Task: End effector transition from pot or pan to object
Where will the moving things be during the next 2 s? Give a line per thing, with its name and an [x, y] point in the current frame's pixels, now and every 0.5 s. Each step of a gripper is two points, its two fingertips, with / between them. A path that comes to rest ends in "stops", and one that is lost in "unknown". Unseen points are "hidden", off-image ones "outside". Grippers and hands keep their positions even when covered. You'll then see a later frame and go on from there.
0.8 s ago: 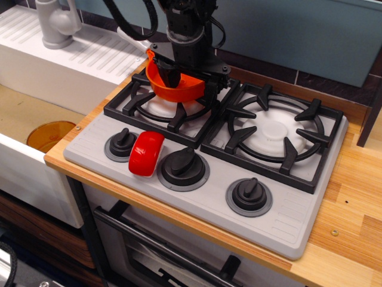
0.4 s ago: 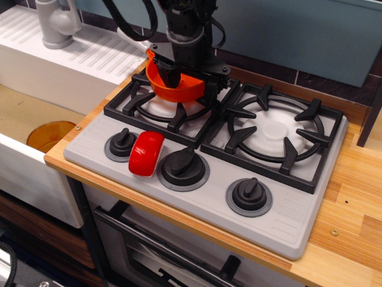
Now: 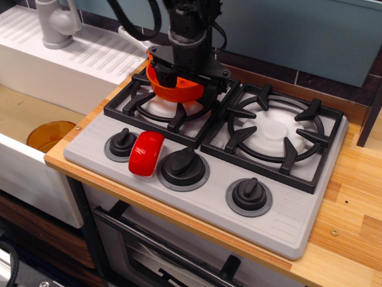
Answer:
black robot gripper: [168, 87]/[208, 108] [167, 87]/[208, 106] [160, 88]/[203, 107] [144, 92]/[188, 112] [128, 96]/[174, 116]

